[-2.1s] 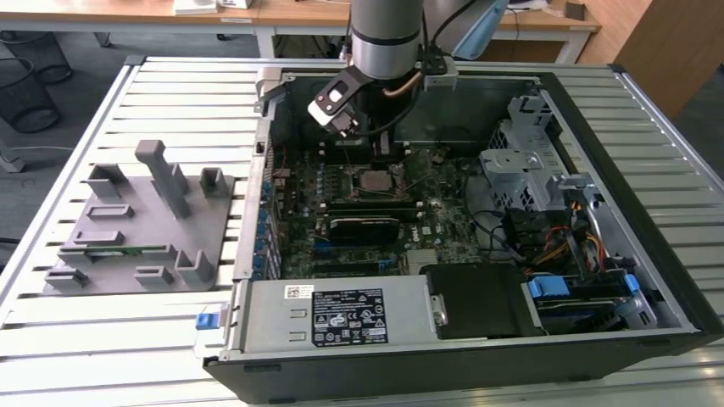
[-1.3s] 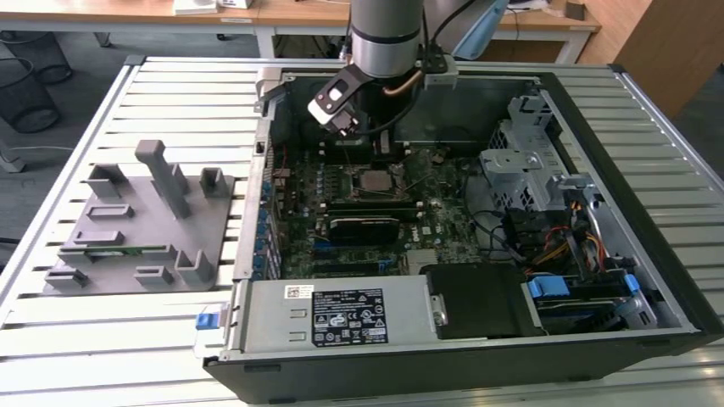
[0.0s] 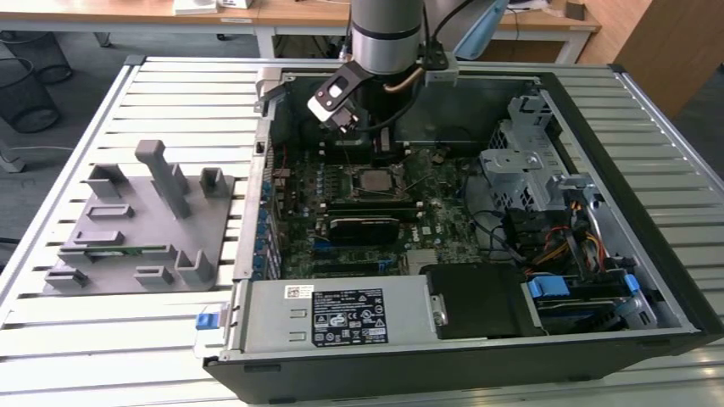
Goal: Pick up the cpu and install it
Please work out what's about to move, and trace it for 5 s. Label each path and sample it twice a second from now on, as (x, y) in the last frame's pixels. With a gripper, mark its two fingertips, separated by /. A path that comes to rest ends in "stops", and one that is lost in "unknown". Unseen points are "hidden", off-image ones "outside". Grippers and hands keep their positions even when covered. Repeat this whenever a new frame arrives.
gripper: (378, 170)/(378, 170) (378, 169)/(378, 169) (378, 168)/(378, 168) (378, 167)/(378, 167) (378, 166)/(378, 165) (378, 164)/(378, 164) (378, 164)/(378, 163) (378, 162)/(378, 162) (380, 161)/(380, 161) (386, 161)/(386, 161) (392, 161)/(392, 161)

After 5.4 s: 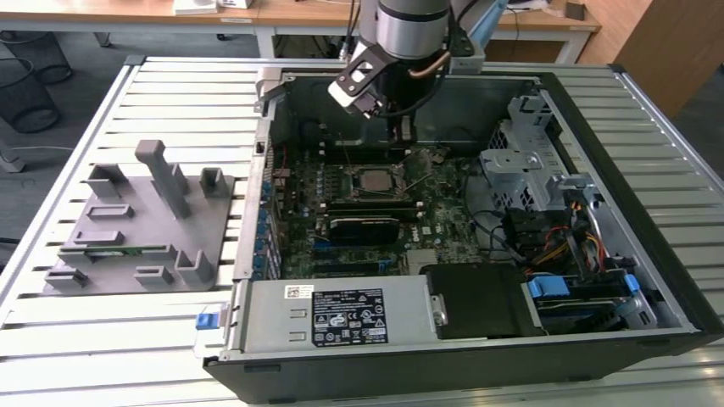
gripper: (393, 162)/(393, 161) (395, 162)/(395, 162) (395, 161)/(395, 161) (396, 157)/(396, 157) (403, 157)/(403, 157) (409, 157)/(409, 157) (412, 157)/(412, 157) (420, 157)/(420, 157) (425, 157)/(425, 157) (428, 158)/(428, 157) (433, 158)/(433, 158)

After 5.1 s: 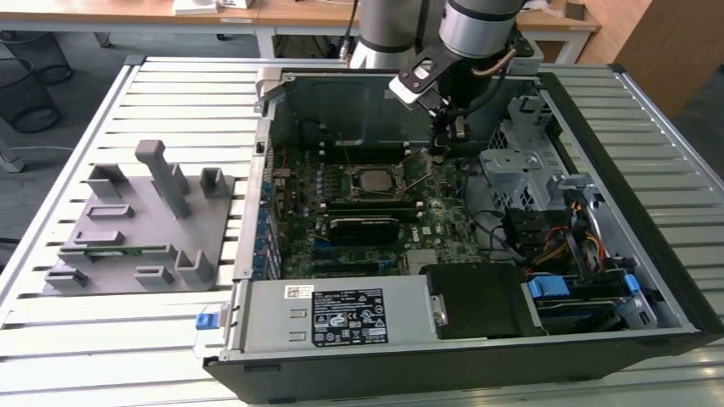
gripper: (434, 158)/(434, 158) (437, 159)/(437, 159) (440, 160)/(440, 159) (441, 162)/(441, 162) (440, 166)/(440, 165) (438, 167)/(438, 167) (434, 167)/(434, 167) (429, 167)/(429, 167) (425, 167)/(425, 167) (421, 167)/(421, 167) (418, 167)/(418, 166)

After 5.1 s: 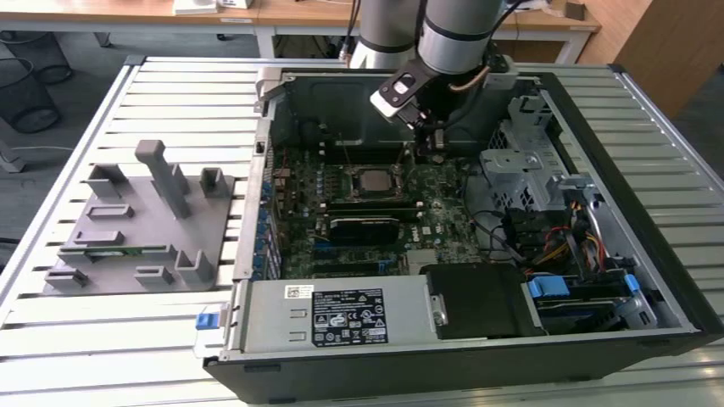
metal CPU socket retention frame: (405, 165) (402, 164) (395, 167) (382, 175) (377, 179) stops
gripper: (417, 167)/(417, 166) (414, 167)/(414, 166) (408, 167)/(408, 166) (404, 167)/(404, 166) (399, 167)/(399, 167) (391, 168)/(391, 167) (388, 169)/(388, 169) (386, 173)/(386, 172) (377, 175)/(377, 175) (367, 177)/(367, 177) (364, 179)/(364, 178)

